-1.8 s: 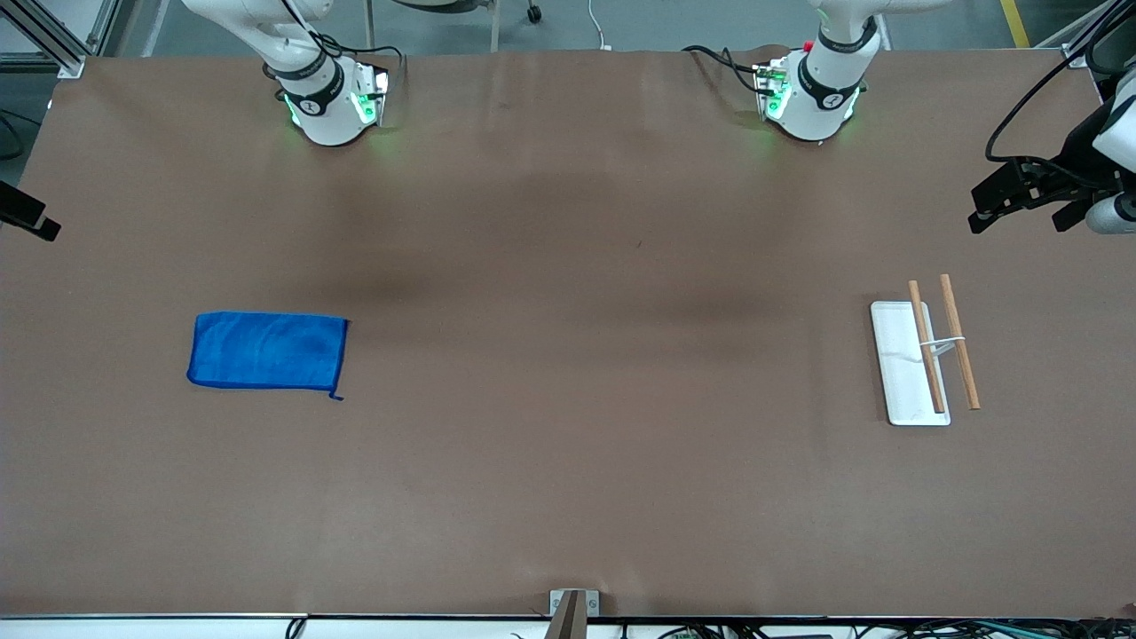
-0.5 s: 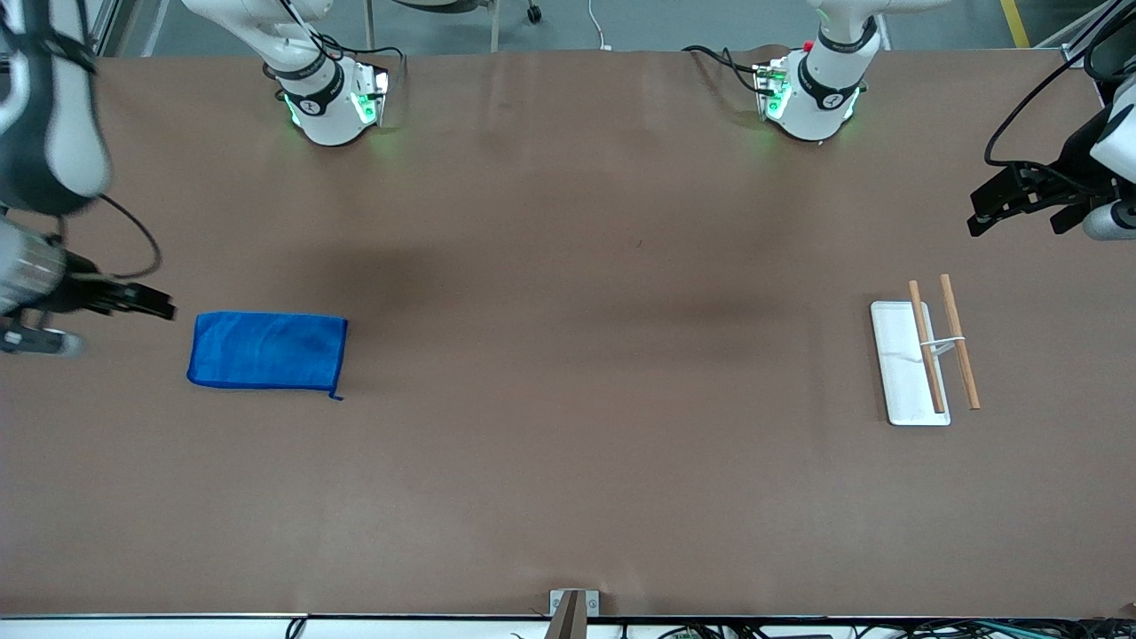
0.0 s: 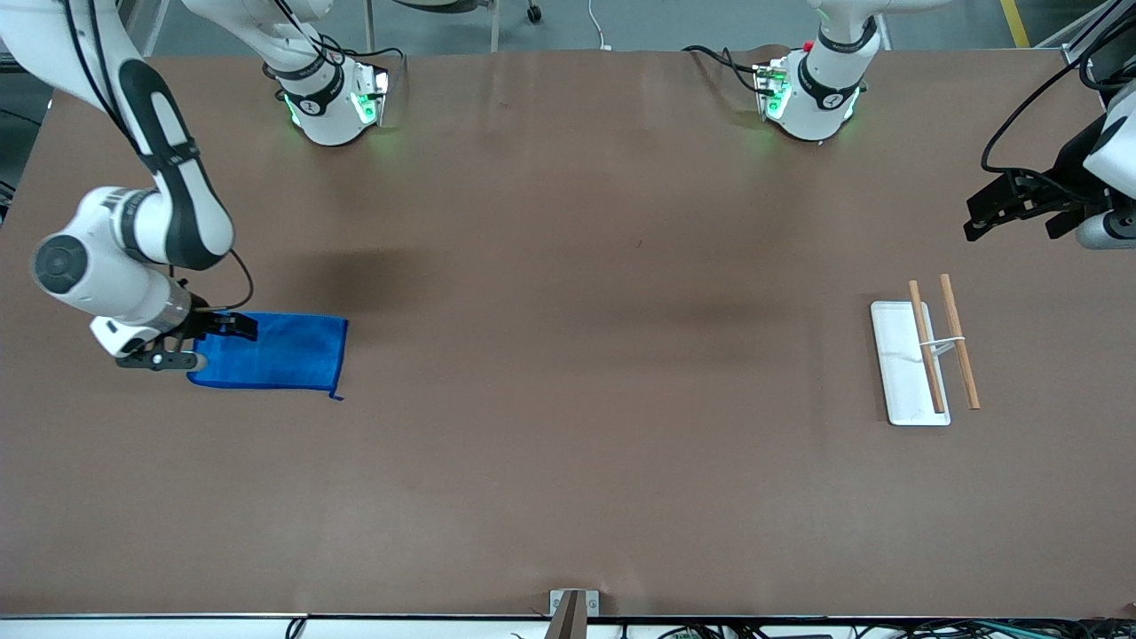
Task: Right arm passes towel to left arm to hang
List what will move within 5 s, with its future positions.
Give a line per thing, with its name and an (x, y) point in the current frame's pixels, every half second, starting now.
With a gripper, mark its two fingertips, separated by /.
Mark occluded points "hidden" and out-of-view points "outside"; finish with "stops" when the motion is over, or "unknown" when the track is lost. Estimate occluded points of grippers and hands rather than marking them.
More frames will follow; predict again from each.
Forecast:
blue towel: (268, 351) (268, 351) (268, 351) (272, 350) (302, 340) (332, 330) (381, 314) (475, 285) (570, 255) (616, 243) (628, 241)
robot's left gripper: (969, 235)/(1044, 233) (967, 238)/(1041, 236) (967, 240)/(1041, 237) (967, 240)/(1041, 237) (973, 239)/(1049, 237) (927, 269)/(996, 266) (834, 241)/(890, 255) (766, 219)/(795, 240) (740, 213)/(745, 234) (725, 234)/(711, 248) (652, 233)/(643, 247)
robot's right gripper: (200, 335)/(248, 336) (222, 345)/(266, 346) (241, 345)/(269, 345) (254, 345)/(257, 345) (225, 334)/(227, 334) (247, 321)/(249, 321) (376, 305)/(378, 305) (502, 286)/(503, 285) (587, 243)/(588, 243) (621, 221)/(621, 221) (633, 225)/(632, 225)

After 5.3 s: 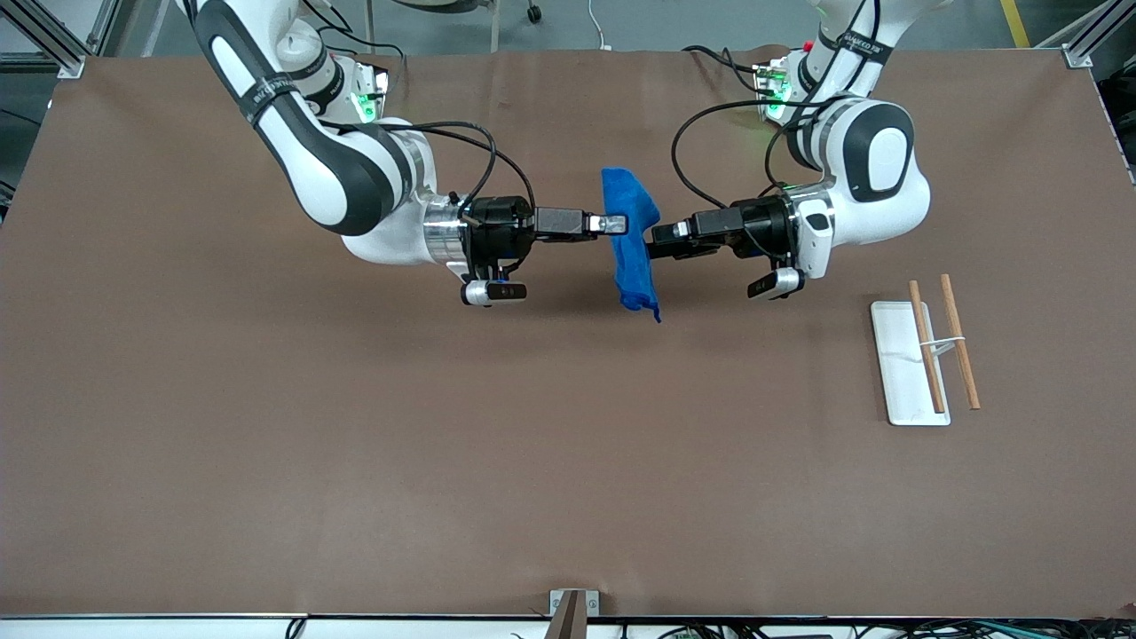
blue towel: (630, 240) (631, 240) (632, 240) (631, 240) (634, 243) (653, 264) (677, 290) (720, 319) (833, 330) (925, 325) (941, 328)
robot's left gripper: (655, 237)/(645, 252) (662, 251)/(648, 265) (659, 257)/(646, 272) (647, 260)/(640, 270) (646, 272)/(645, 272) (648, 273)/(648, 273) (667, 273)/(667, 274) (742, 300)/(743, 300) (870, 304)/(871, 305) (985, 303)/(986, 303) (1036, 306)/(1037, 306)
robot's right gripper: (633, 225)/(633, 224) (634, 223)/(634, 223) (635, 223)/(634, 223) (635, 223)/(634, 223) (635, 223)/(634, 223) (628, 239)/(623, 235) (512, 316)/(513, 302) (383, 362)/(404, 347) (244, 373)/(284, 360) (119, 322)/(177, 327) (3, 228)/(71, 238)

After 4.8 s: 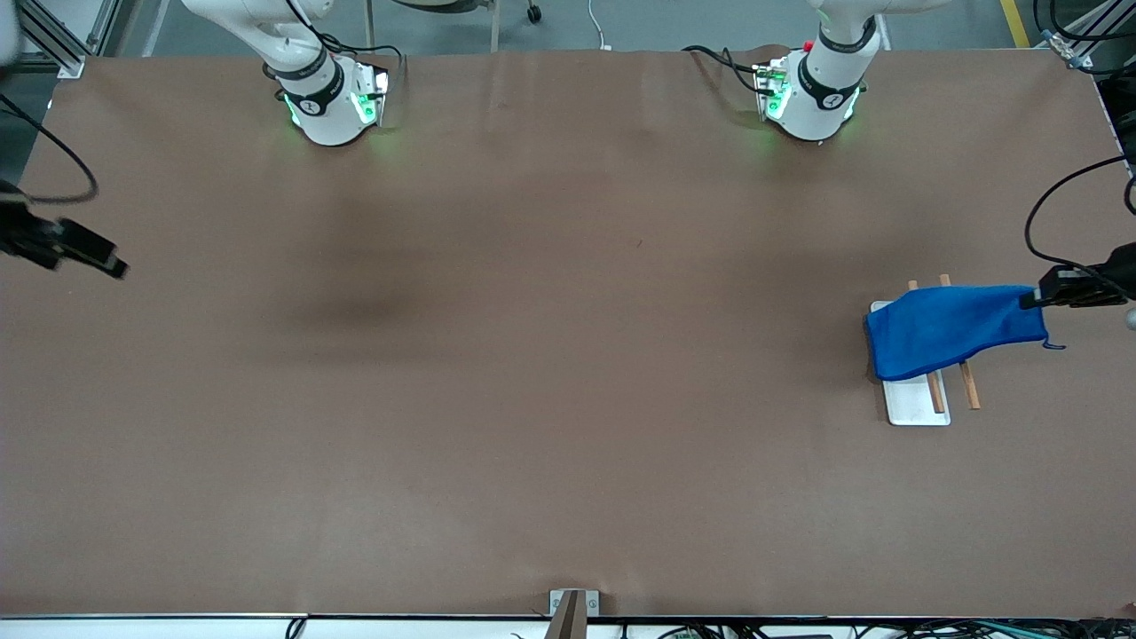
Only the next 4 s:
blue towel: (950, 327) (930, 329) stops
robot's left gripper: (1020, 304)/(1021, 304) (1038, 307)/(1050, 308) (1048, 330)/(1089, 325) (1009, 323)/(1067, 325) (956, 262)/(1019, 264) (956, 250)/(1025, 253) stops
robot's right gripper: (59, 265)/(122, 273) outside/(40, 219) outside/(54, 220) outside/(57, 213) stops

